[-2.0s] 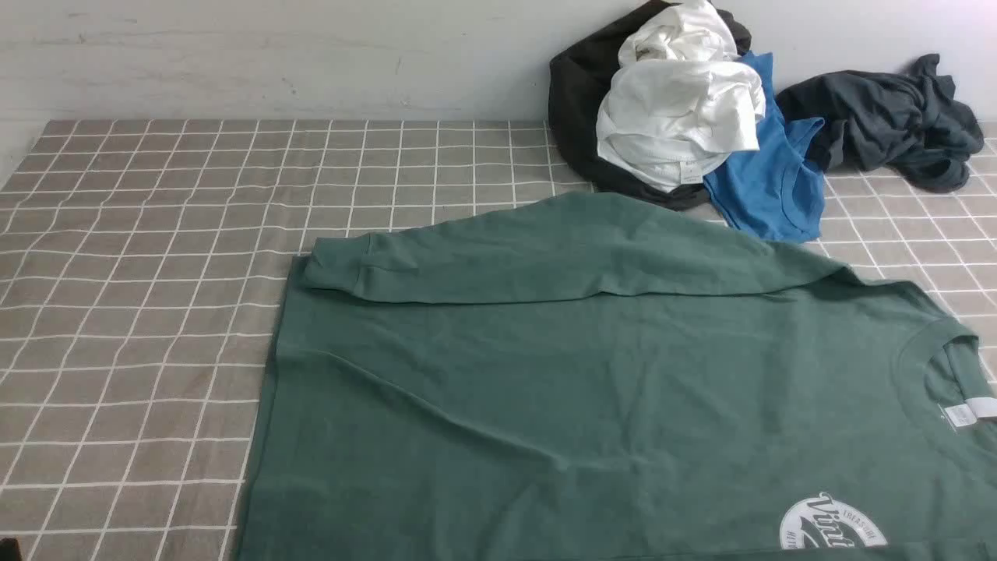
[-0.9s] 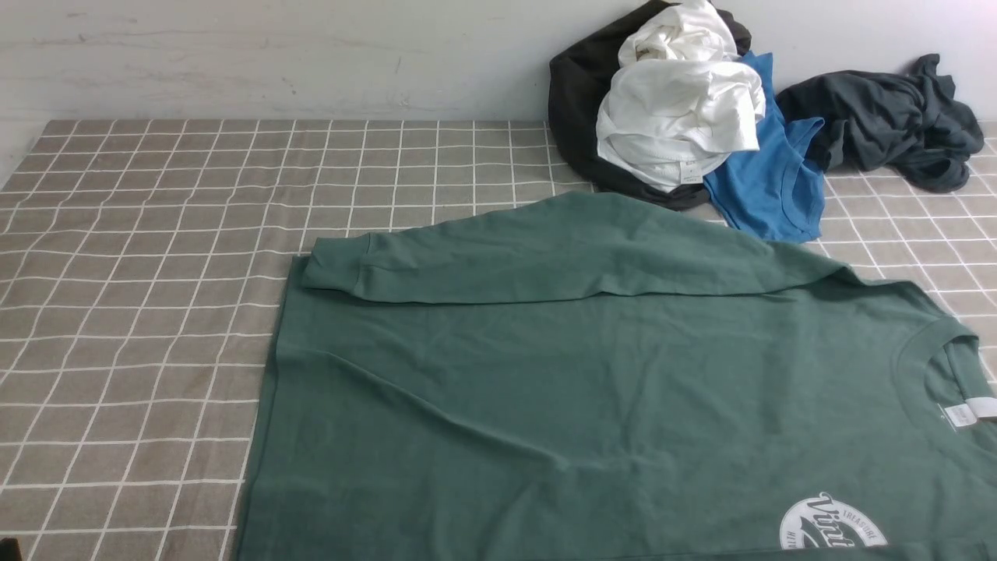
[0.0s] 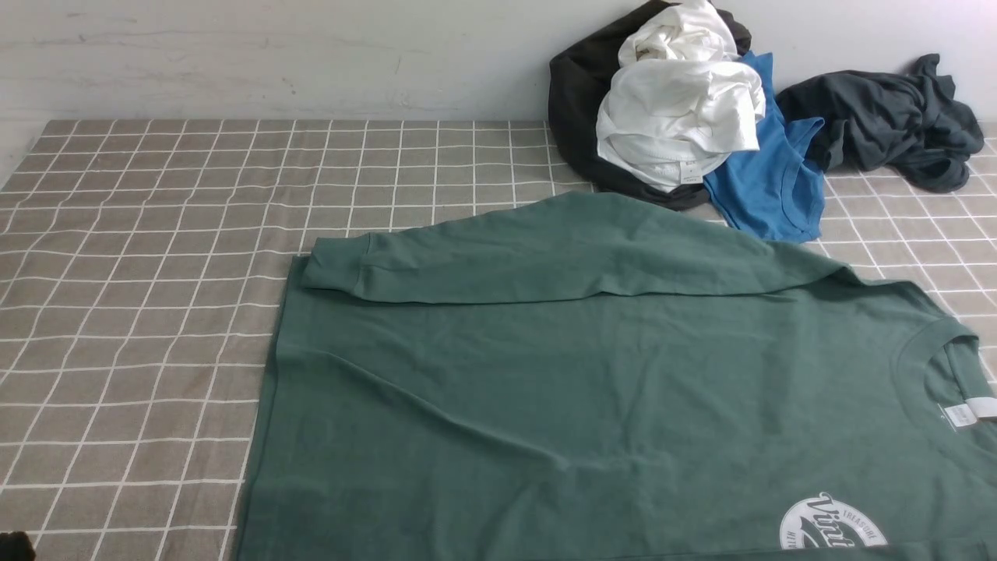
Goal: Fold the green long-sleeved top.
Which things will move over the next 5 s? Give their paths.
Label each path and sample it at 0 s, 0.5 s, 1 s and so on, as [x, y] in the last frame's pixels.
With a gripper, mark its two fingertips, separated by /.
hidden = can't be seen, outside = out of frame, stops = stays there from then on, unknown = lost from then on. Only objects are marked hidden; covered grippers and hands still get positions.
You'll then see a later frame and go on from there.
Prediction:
robot's left gripper: [19, 559]/[19, 559] [70, 509]/[70, 509] [79, 492]/[79, 492] [77, 466]/[77, 466] outside outside outside [334, 539]/[337, 542] [342, 384]/[345, 387] [324, 366]/[346, 380] [300, 299]/[347, 314]
robot's right gripper: outside outside outside outside [862, 535]/[862, 535] [862, 533]/[862, 533] [856, 518]/[856, 518] [857, 518]/[857, 518] [865, 499]/[865, 499] [869, 466]/[869, 466] [822, 397]/[822, 397]

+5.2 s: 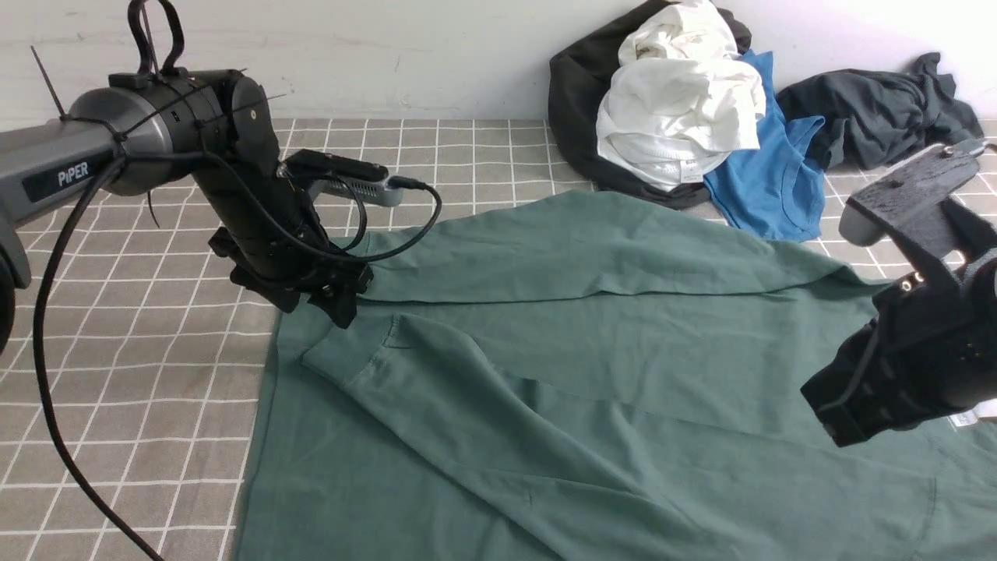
green long-sleeved top: [614, 407] [614, 407] [614, 407] [614, 409] [613, 415] [609, 425] stops
robot's left gripper: [305, 309]/[351, 322] [297, 268]/[346, 271] [315, 280]/[342, 281] [323, 260]/[325, 260] [298, 357]/[300, 357] [248, 530]/[265, 532] outside outside outside outside outside
robot's right gripper: [818, 396]/[818, 396] [812, 381]/[812, 381] [810, 373]/[810, 373] [811, 373]/[811, 373] [820, 375]/[820, 375] [796, 440]/[796, 440] [836, 506]/[836, 506] [881, 497]/[881, 497] [881, 498]/[881, 498] [881, 498]/[881, 498] [891, 498]/[893, 494]

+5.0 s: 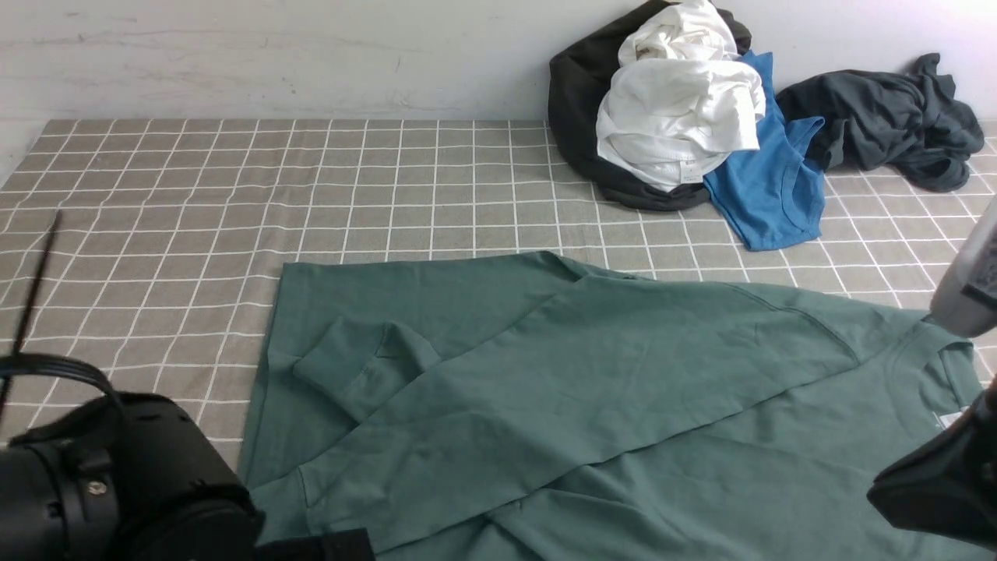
green long-sleeved top: [603, 430] [584, 439] [584, 439] [584, 439] [584, 438] [565, 402] [555, 369] [553, 361] stops
robot's left gripper: outside outside outside outside outside [223, 380]/[225, 383] [259, 252]/[261, 253] [275, 266]/[277, 268] [261, 224]/[290, 245] [280, 238]/[300, 247] [285, 384]/[285, 384]
robot's right gripper: [891, 498]/[893, 494] outside outside outside [910, 559]/[910, 559] [850, 367]/[851, 366] [801, 293]/[801, 292] [765, 291]/[766, 290] [774, 277]/[801, 263] [870, 249]/[917, 242] [927, 363]/[975, 373]

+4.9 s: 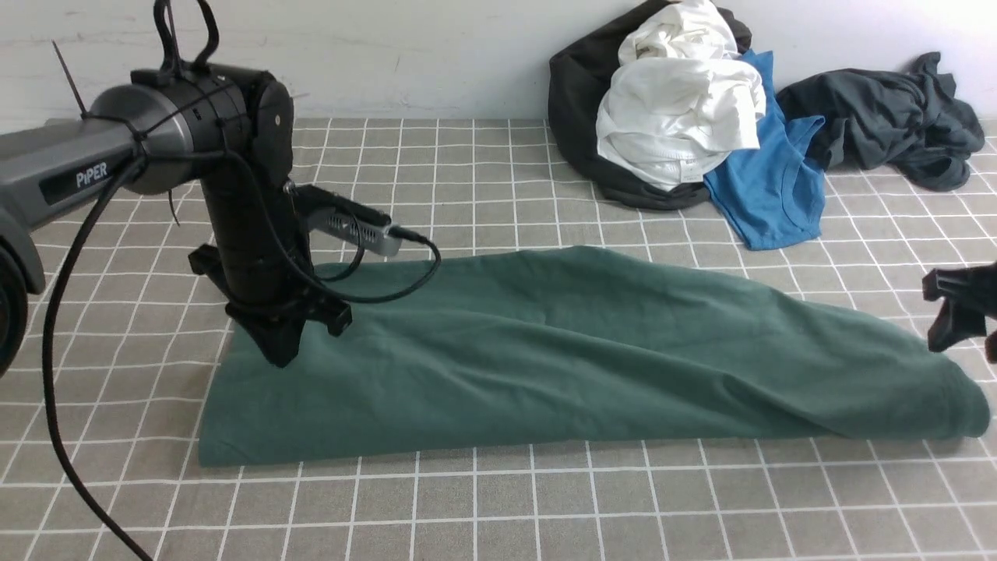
green long-sleeved top: [555, 357] [553, 357] [586, 344] [621, 329] [545, 336] [483, 356] stops
robot's left gripper: [288, 361]/[288, 361] [289, 386]/[289, 386] [287, 373]/[287, 373] [246, 257]/[246, 257] [113, 100]/[113, 100] [10, 242]/[10, 242] [15, 306]/[15, 306] [11, 305]/[11, 305] [11, 304]/[11, 304] outside outside
robot's right gripper: [932, 346]/[980, 355] [904, 377]/[955, 389] [940, 361]/[948, 362] outside [530, 130]/[538, 128] [335, 234]/[343, 235] [295, 247]/[343, 248] [423, 299]/[444, 291] [374, 420]/[374, 420] [373, 233]/[373, 233] [551, 200]/[551, 200]

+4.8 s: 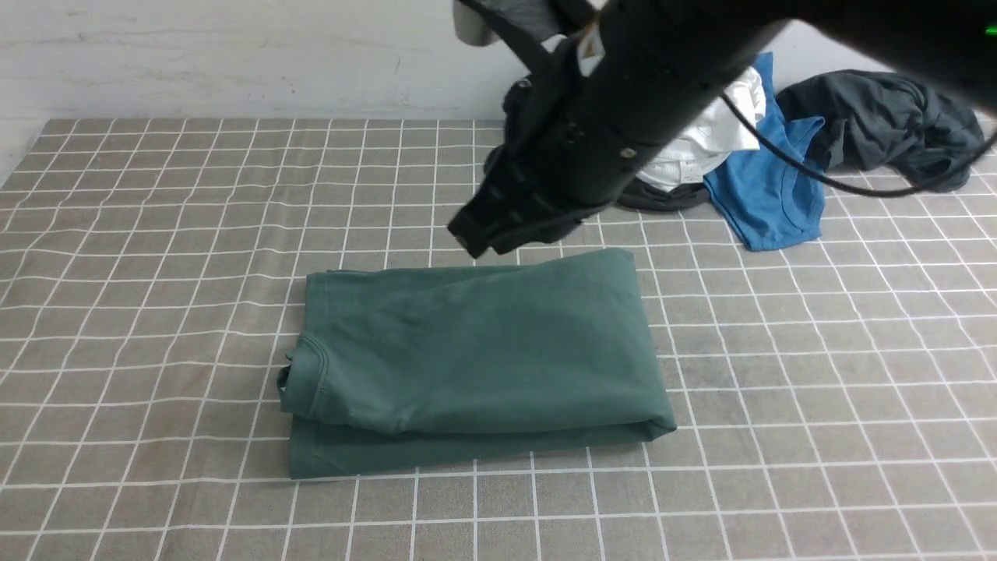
robot's right gripper: [503, 232]/[503, 232] [701, 203]/[701, 203] [887, 200]/[887, 200] [879, 273]/[879, 273] [923, 344]/[923, 344] outside outside stops

